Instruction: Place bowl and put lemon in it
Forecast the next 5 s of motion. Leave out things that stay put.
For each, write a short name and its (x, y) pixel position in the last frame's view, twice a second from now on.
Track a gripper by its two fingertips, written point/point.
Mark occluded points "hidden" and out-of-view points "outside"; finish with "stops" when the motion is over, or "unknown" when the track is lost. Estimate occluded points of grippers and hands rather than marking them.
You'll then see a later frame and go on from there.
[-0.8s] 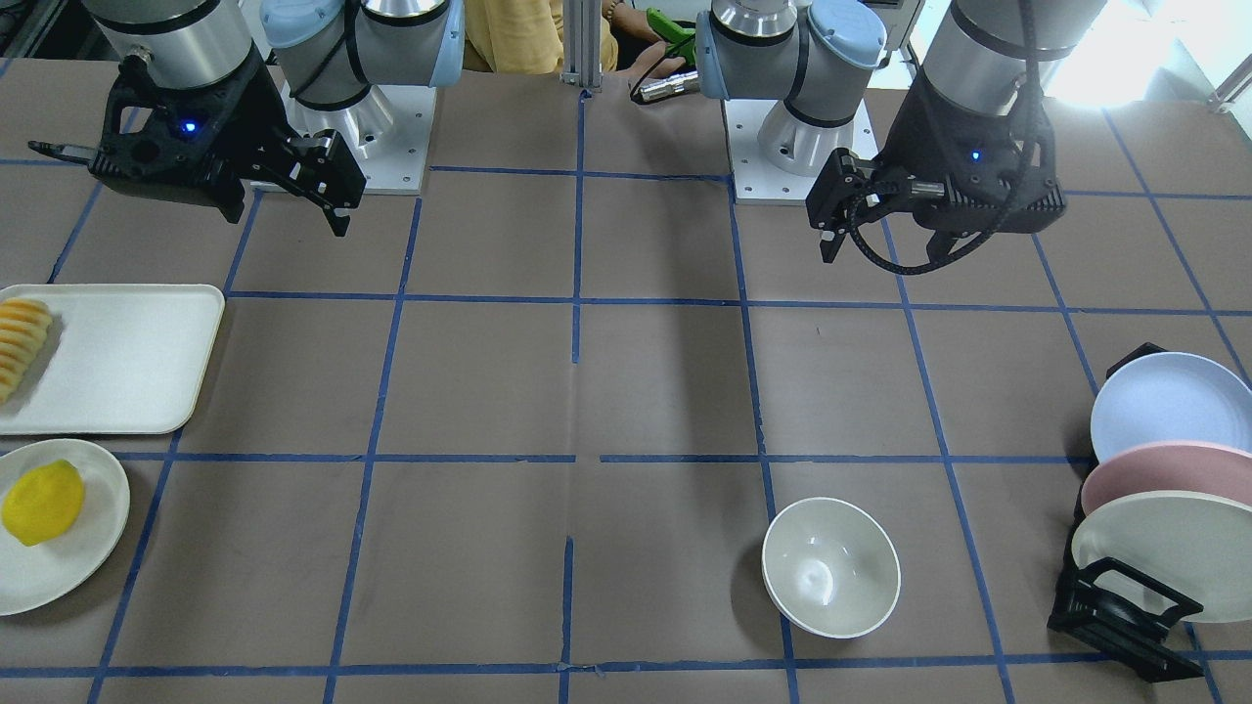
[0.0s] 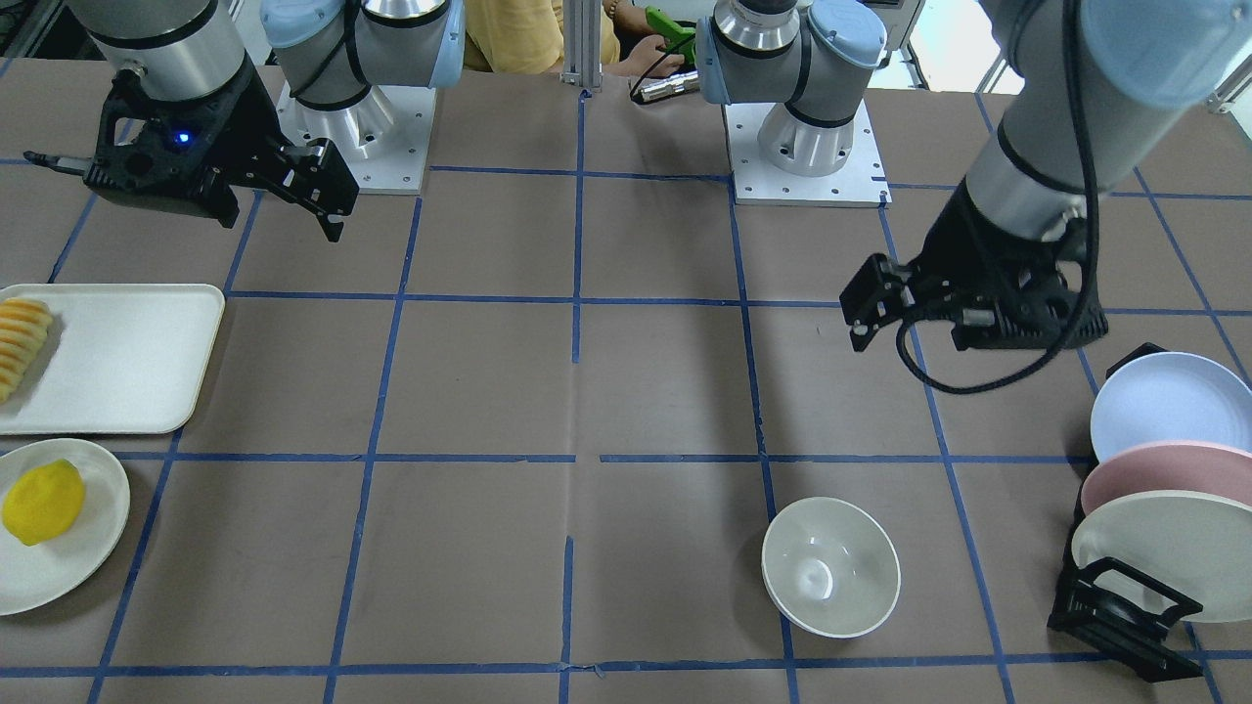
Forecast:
white bowl: (831, 567) (831, 567) (831, 567) (831, 567) (824, 559) (814, 547) (804, 536) (623, 476) (558, 451) stops
yellow lemon: (43, 501) (43, 501) (43, 501) (42, 504) (40, 503) (39, 501) (37, 499) (93, 463) (184, 437) (294, 418) (385, 417)
robot's left gripper: (951, 342)/(858, 343) (965, 507)/(883, 507) (930, 576)/(859, 576) (908, 583)/(856, 583) (886, 567)/(856, 567) (873, 562)/(873, 562) (839, 533)/(839, 533) (649, 471)/(649, 471) (613, 453)/(613, 453) (620, 448)/(620, 448) (658, 445)/(621, 447)
robot's right gripper: (335, 235)/(239, 222) (198, 331)/(110, 308) (99, 457)/(13, 446) (97, 495)/(10, 499) (78, 491)/outside (89, 497)/(10, 503) (70, 491)/(16, 496) (110, 452)/(53, 455) (218, 433)/(163, 429) (331, 424)/(279, 413) (434, 420)/(385, 405)

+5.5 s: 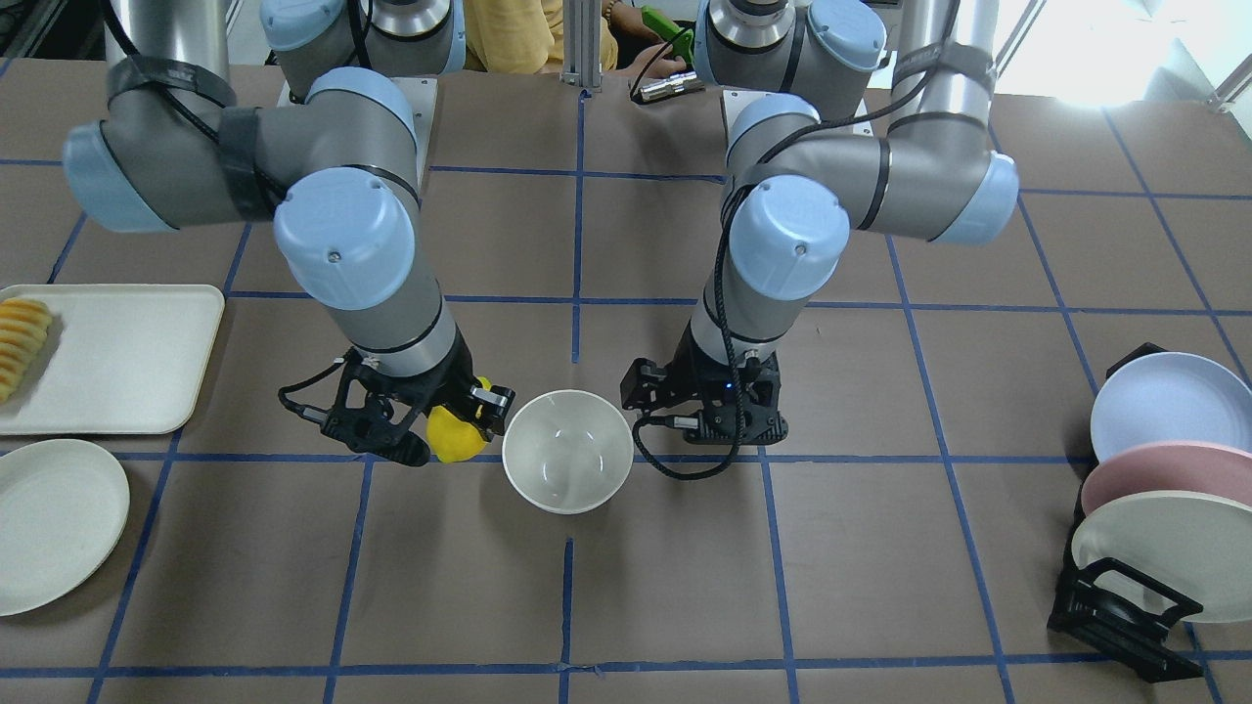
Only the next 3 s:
yellow lemon: (460, 422) (544, 441) (575, 449) stops
robot's left gripper: (757, 397)/(678, 395) (861, 303)/(771, 296) (892, 266)/(797, 261) (907, 256)/(811, 252) (907, 259)/(811, 255) (911, 257)/(815, 254) (922, 258)/(825, 256)
robot's right gripper: (517, 437)/(471, 421) (594, 455)/(549, 442) (603, 445)/(560, 434) (597, 436)/(551, 428) (606, 442)/(536, 430) (567, 434)/(488, 420) (457, 349)/(367, 342)

